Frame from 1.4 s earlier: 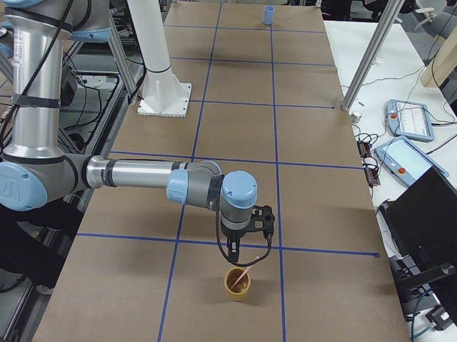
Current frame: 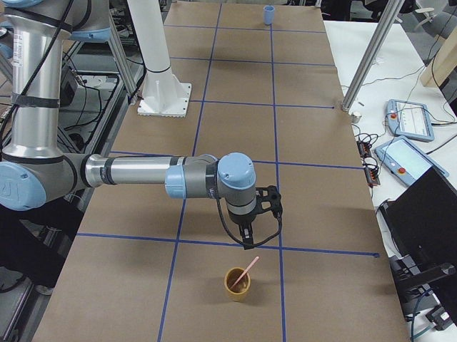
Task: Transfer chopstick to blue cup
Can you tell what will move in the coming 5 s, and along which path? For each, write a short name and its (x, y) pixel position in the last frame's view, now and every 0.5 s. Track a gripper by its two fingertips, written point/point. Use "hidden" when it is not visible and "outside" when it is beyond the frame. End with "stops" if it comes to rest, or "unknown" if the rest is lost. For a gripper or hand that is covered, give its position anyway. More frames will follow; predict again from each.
blue cup: (268, 15) (268, 15) (268, 15) (268, 15) (268, 15) (268, 15) (268, 15) (270, 14) (271, 15) (267, 24) (255, 49)
robot's left gripper: outside outside outside outside outside/(267, 5) (268, 8)/(265, 14) (269, 12)/(266, 18) (269, 16)/(268, 16) (272, 9)/(271, 9) (269, 24)/(269, 25) (260, 53)/(260, 54)
robot's right gripper: (243, 219)/(248, 245) (247, 214)/(254, 240) (249, 204)/(254, 230) (250, 202)/(254, 228) (246, 205)/(250, 231) (244, 207)/(247, 233) (243, 208)/(246, 234) (242, 208)/(246, 234) (241, 209)/(245, 235) (238, 212)/(241, 238) (236, 214)/(238, 240)

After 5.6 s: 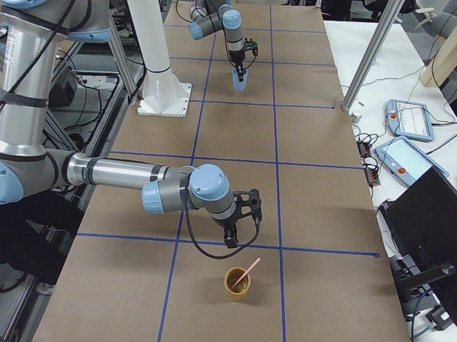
blue cup: (239, 80) (237, 86) (234, 91) (232, 93) stops
robot's left gripper: (242, 81)/(242, 81) (238, 90)/(238, 90) (236, 92)/(236, 93) (234, 94)/(234, 94) (235, 89)/(236, 96) (233, 75)/(234, 84) (253, 55)/(250, 65) (275, 23)/(269, 32) outside/(269, 7) outside outside
robot's right gripper: (234, 215)/(236, 242) (233, 215)/(236, 241) (233, 215)/(235, 241) (233, 216)/(235, 242) (233, 215)/(236, 242) (234, 215)/(236, 242) (234, 215)/(236, 242) (234, 215)/(235, 241) (233, 215)/(235, 241) (228, 219)/(229, 246) (232, 229)/(241, 254)

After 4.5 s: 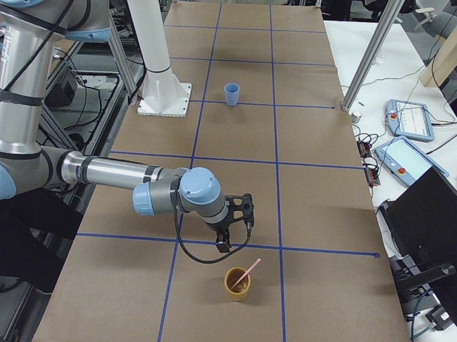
robot's right gripper: (228, 219)/(229, 246) (232, 229)/(241, 254) (235, 248)/(250, 272) (246, 258)/(261, 282) (247, 261)/(260, 279) (249, 258)/(262, 277) (249, 256)/(260, 275) (253, 258)/(262, 272) (255, 257)/(262, 269) (257, 261)/(260, 265) (258, 261)/(259, 263)

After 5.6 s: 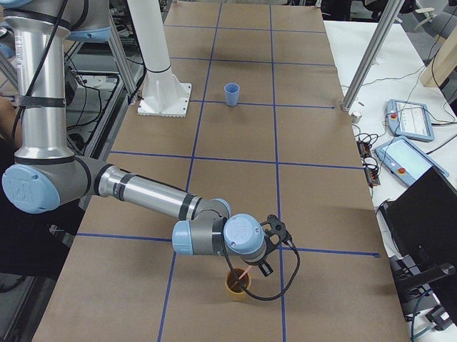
pink chopstick: (244, 274) (246, 274) (249, 273) (251, 272) (253, 269) (254, 264) (255, 258) (262, 233) (271, 203) (275, 172) (267, 137)
robot's right gripper: (259, 259)/(260, 261) (261, 257)/(263, 260) (265, 256)/(266, 258) (268, 251)/(269, 254) (270, 248)/(271, 250) (272, 244)/(274, 247) (273, 238)/(274, 241) (273, 216)/(275, 219) (283, 189)/(285, 191) (284, 152)/(286, 153) (271, 117)/(273, 118)

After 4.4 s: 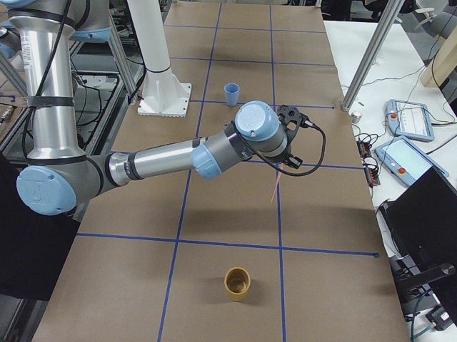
pink chopstick: (277, 182) (269, 147) (261, 111) (254, 86) (250, 72) (246, 62) (242, 64) (237, 66) (233, 69) (233, 73) (233, 77)
robot's right gripper: (285, 161)/(287, 163) (276, 128)/(278, 129) (264, 88)/(266, 89) (259, 65)/(260, 66) (256, 49)/(257, 50) (247, 43)/(248, 43) (238, 48)/(239, 48) (236, 51)/(237, 51) (236, 54)/(237, 54) (235, 62)/(237, 62) (234, 64)/(236, 64)

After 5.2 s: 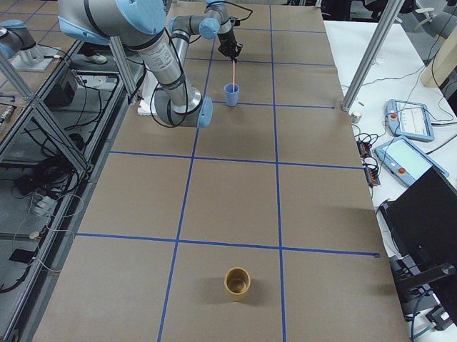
robot's right gripper: (234, 63)/(236, 63) (233, 63)/(235, 63) (228, 64)/(237, 64) (224, 58)/(240, 56) (236, 46)/(251, 44) (262, 52)/(279, 51) (281, 74)/(299, 76) (286, 87)/(304, 89) (290, 94)/(310, 94) (296, 108)/(316, 106) (304, 144)/(327, 145)

